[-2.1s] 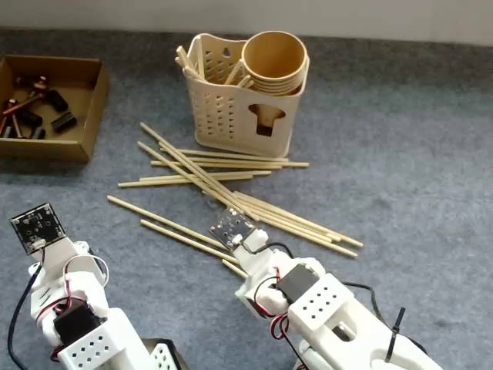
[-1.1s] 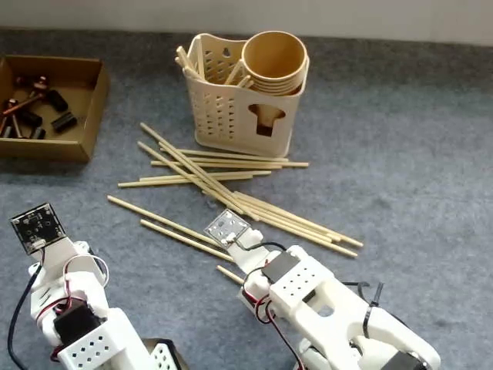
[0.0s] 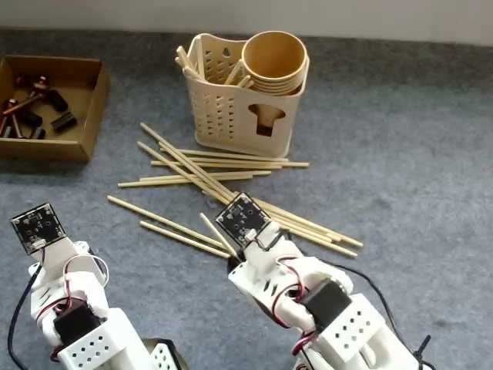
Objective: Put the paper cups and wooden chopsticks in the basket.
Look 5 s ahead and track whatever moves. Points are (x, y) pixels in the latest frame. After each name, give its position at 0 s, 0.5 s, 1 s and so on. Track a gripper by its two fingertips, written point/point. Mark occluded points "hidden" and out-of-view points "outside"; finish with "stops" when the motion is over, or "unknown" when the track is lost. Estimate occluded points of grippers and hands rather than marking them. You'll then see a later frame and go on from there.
wooden chopstick: (250, 274) (222, 216) (210, 150) (225, 80) (224, 43) (227, 38) (229, 60) (225, 102) stops
right gripper: (233, 258)/(239, 254) (206, 200)/(213, 195) (198, 131)/(210, 129) (218, 55)/(229, 56) (217, 18)/(229, 19) (218, 12)/(230, 11) (221, 26)/(240, 20) (218, 40)/(242, 29) (207, 96)/(229, 81) (210, 152)/(232, 140) (184, 221)/(202, 206)

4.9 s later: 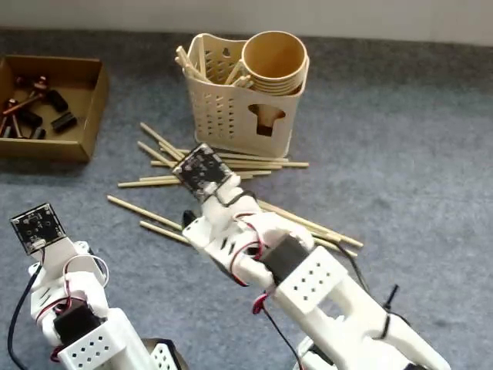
wooden chopstick: (206, 247) (206, 247) (206, 247) (206, 247) (207, 253) (216, 265) (228, 275) (234, 263) (232, 215) (222, 148) (227, 85)
right gripper: (187, 214)/(206, 199) (175, 246)/(191, 230) (183, 252)/(197, 236) (183, 250)/(197, 234) (186, 249)/(194, 239) (193, 254)/(198, 248) (201, 260)/(206, 254) (212, 249)/(217, 243) (218, 202)/(225, 198) (213, 132)/(223, 130) (222, 69)/(234, 68)

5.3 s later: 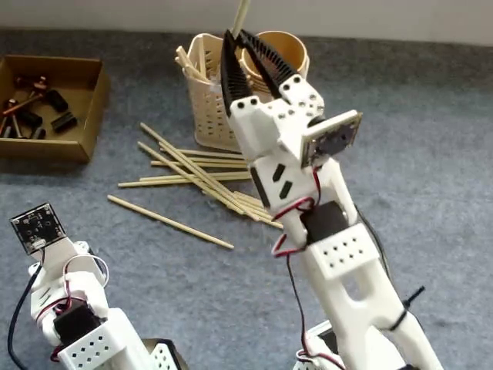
wooden chopstick: (230, 48) (229, 72) (227, 96) stops
left gripper: (81, 264)/(88, 260) (81, 264)/(88, 260) (81, 264)/(88, 260) (81, 264)/(88, 260) (81, 264)/(88, 260) (81, 264)/(88, 260) (81, 264)/(88, 260) (80, 264)/(87, 260) (80, 262)/(88, 259) (88, 255)/(95, 255) (96, 248)/(102, 251)
right gripper: (228, 31)/(240, 32) (231, 33)/(249, 28) (234, 35)/(258, 24) (237, 38)/(250, 35) (233, 113)/(239, 113) (269, 154)/(274, 154) (299, 198)/(304, 197) (313, 238)/(319, 236) (317, 258)/(324, 257) stops

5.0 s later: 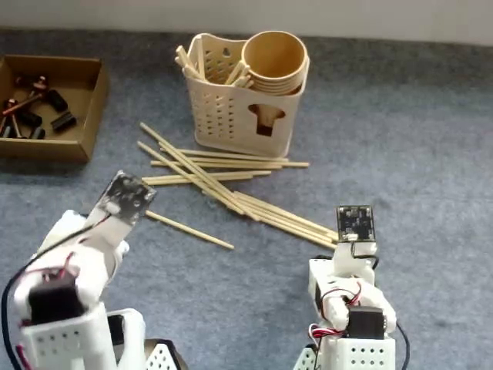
wooden chopstick: (170, 222) (170, 222) (170, 222) (170, 222) (170, 222) (171, 220) (174, 215) (170, 222) (158, 229) (162, 198) (169, 159)
left gripper: (96, 248)/(102, 251) (139, 232)/(142, 239) (183, 225)/(183, 236) (195, 217)/(194, 236) (200, 218)/(199, 237) (202, 220)/(201, 235) (202, 222)/(202, 229) (207, 223)/(207, 229) (203, 222)/(203, 228) (199, 185)/(201, 191) (197, 140)/(201, 145)

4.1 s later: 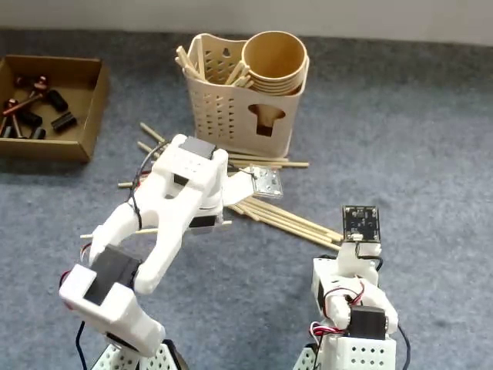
wooden chopstick: (156, 230) (163, 190) (171, 151) (185, 98) (193, 35) (200, 20) (205, 39) (205, 63) (206, 86) (206, 91) (206, 91)
left gripper: (201, 222)/(202, 228) (199, 176)/(201, 182) (197, 131)/(201, 136) (193, 63)/(198, 66) (183, 9)/(190, 10) (184, 0)/(191, 0) (186, 14)/(196, 15) (184, 37)/(198, 41) (182, 61)/(200, 66) (205, 127)/(216, 139) (223, 172)/(227, 188)

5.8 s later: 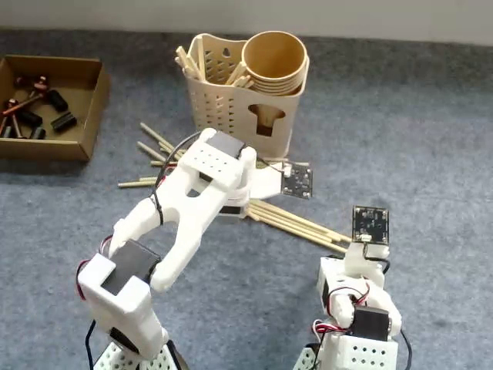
wooden chopstick: (190, 178) (190, 178) (181, 189) (169, 203) (174, 188) (188, 154) (202, 119) (199, 48) (203, 30) (202, 35) (208, 86)
left gripper: (230, 196)/(229, 214) (230, 198)/(229, 214) (230, 201)/(229, 212) (230, 198)/(229, 204) (227, 172)/(228, 178) (220, 127)/(224, 132) (213, 82)/(219, 86) (186, 9)/(193, 9) (186, 0)/(194, 0) (188, 0)/(196, 0) (181, 32)/(201, 33)

